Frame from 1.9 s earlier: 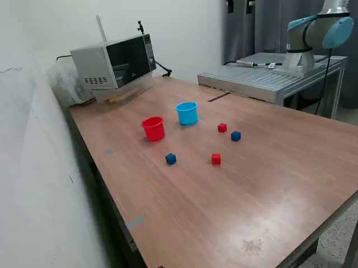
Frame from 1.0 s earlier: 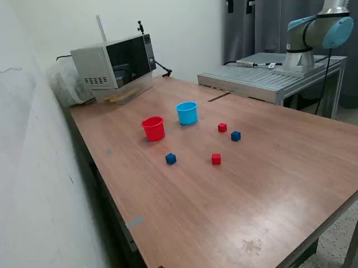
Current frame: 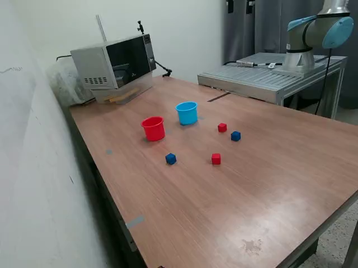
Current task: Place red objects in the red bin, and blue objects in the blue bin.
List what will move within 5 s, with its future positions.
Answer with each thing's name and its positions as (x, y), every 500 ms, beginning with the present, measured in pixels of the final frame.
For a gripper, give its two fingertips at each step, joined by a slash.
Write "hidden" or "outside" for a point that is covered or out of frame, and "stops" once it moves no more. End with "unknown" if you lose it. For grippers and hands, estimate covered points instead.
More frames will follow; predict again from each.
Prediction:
gripper: (231, 12)/(248, 13) (231, 12)/(248, 13) (231, 12)/(248, 13) (231, 12)/(248, 13) (231, 12)/(248, 13) (231, 12)/(248, 13) (230, 13)/(246, 14) (227, 22)/(242, 23) (221, 29)/(236, 31) (217, 38)/(233, 41) (216, 56)/(232, 58)

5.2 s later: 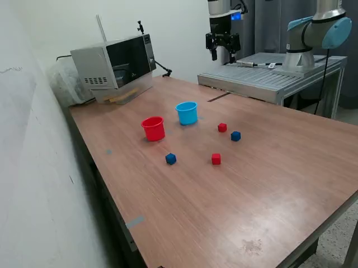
gripper: (215, 60)/(231, 63) (198, 64)/(213, 67) (186, 67)/(201, 70) (193, 86)/(210, 90) (209, 107)/(226, 110) (222, 114)/(240, 118) (226, 115)/(245, 118) (221, 119)/(240, 122) (218, 125)/(237, 128) (214, 126)/(232, 130) (210, 125)/(227, 128)

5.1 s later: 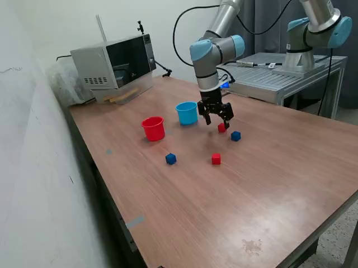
red cube: (222, 128) (222, 128) (222, 128) (222, 128) (222, 128) (223, 128) (225, 128) (223, 126) (200, 119) (171, 112) (142, 105)
gripper: (210, 124)/(227, 128) (215, 121)/(232, 124) (218, 120)/(236, 123) (219, 121)/(237, 123) (221, 126)/(240, 127) (218, 127)/(237, 129) (226, 130)/(226, 130) (224, 129)/(224, 129) (201, 116)/(201, 116) (172, 115)/(172, 115) (141, 107)/(141, 107)

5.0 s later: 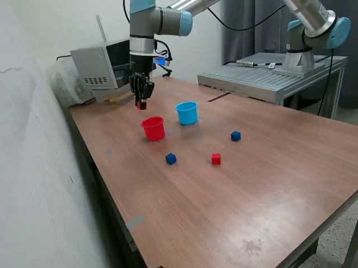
red cube: (142, 105) (142, 107) (149, 105) (154, 104) (159, 103) (163, 104) (162, 104) (158, 104) (154, 104) (152, 110) (153, 117)
gripper: (141, 107)/(141, 107) (140, 109)/(140, 109) (148, 108)/(148, 108) (152, 105)/(152, 105) (158, 106)/(158, 106) (162, 106)/(162, 106) (162, 106)/(162, 106) (157, 105)/(157, 105) (153, 107)/(153, 107) (150, 110)/(150, 110) (147, 107)/(153, 111)

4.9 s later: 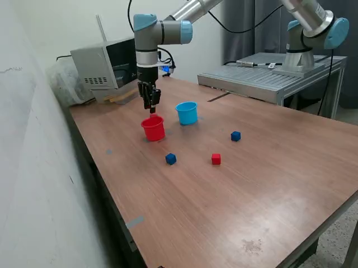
gripper: (150, 111)/(150, 111) (147, 105)/(157, 112) (169, 104)/(183, 111) (186, 94)/(201, 100) (200, 82)/(212, 88) (202, 70)/(213, 76) (203, 68)/(215, 73) (225, 80)/(244, 81) (243, 103)/(268, 102) (247, 121)/(272, 120) (230, 126)/(254, 127)

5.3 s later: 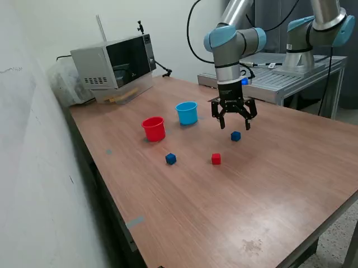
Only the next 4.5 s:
gripper: (224, 128)/(247, 129) (217, 128)/(238, 131) (217, 129)/(237, 133) (222, 122)/(242, 127) (231, 119)/(252, 123) (237, 121)/(261, 123) (234, 123)/(258, 125) (232, 127)/(255, 130) (231, 131)/(253, 134) (228, 133)/(249, 136)

